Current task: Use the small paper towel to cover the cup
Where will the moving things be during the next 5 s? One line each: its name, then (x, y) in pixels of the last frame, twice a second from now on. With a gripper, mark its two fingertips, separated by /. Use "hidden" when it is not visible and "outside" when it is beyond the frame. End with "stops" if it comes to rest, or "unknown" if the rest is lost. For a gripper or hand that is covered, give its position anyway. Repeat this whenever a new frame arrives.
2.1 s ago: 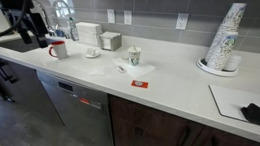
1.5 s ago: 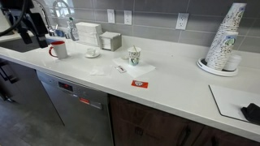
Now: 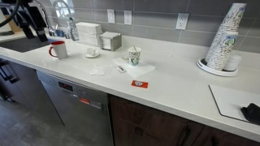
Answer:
gripper: (45, 41)/(33, 39) (55, 31)/(48, 30) (76, 34)/(69, 34) (87, 45)/(81, 44) (92, 54)/(86, 52) (92, 54)/(86, 52) (93, 57)/(88, 55) (98, 58)/(93, 56) (100, 62)/(94, 60) (99, 64)/(95, 63) (99, 64)/(95, 63)

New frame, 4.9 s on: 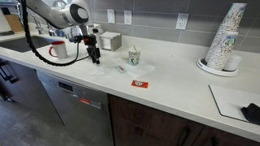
small white paper towel: (102, 70) (102, 70) (102, 70) (102, 70) (102, 70) (104, 65) (107, 59) (108, 54) (112, 38) (120, 23) (130, 16)
gripper: (99, 64)/(95, 63) (99, 64)/(96, 63) (99, 65)/(96, 65) (98, 66)/(97, 66) (97, 65)/(97, 65) (101, 55)/(101, 55) (103, 48)/(103, 48) (103, 45)/(103, 45) (108, 28)/(108, 28) (116, 11)/(116, 11) (126, 2)/(126, 2)

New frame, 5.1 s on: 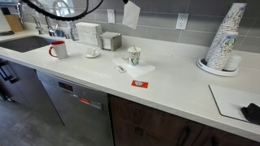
small white paper towel: (131, 15) (136, 22) (140, 30) (143, 37) (140, 41) (138, 42) (136, 43) (135, 43) (134, 42) (133, 42) (133, 43)
gripper: (127, 2)/(127, 2) (135, 12)/(135, 12) (139, 21)/(139, 21) (141, 26)/(141, 26) (138, 31)/(138, 31) (135, 31)/(135, 31) (131, 32)/(131, 32) (129, 34)/(129, 34) (128, 32)/(128, 32) (127, 33)/(127, 33) (125, 34)/(125, 35)

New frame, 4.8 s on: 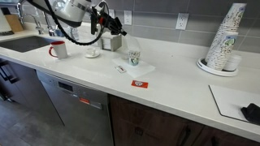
small white paper towel: (133, 43) (132, 44) (132, 45) (132, 46) (132, 47) stops
gripper: (126, 34)/(126, 34) (125, 35)/(125, 35) (126, 37)/(126, 37) (126, 40)/(126, 40) (125, 42)/(125, 42) (125, 42)/(125, 42) (126, 42)/(126, 42) (127, 38)/(124, 44) (122, 36)/(114, 45) (122, 35)/(111, 40) (123, 39)/(109, 40)

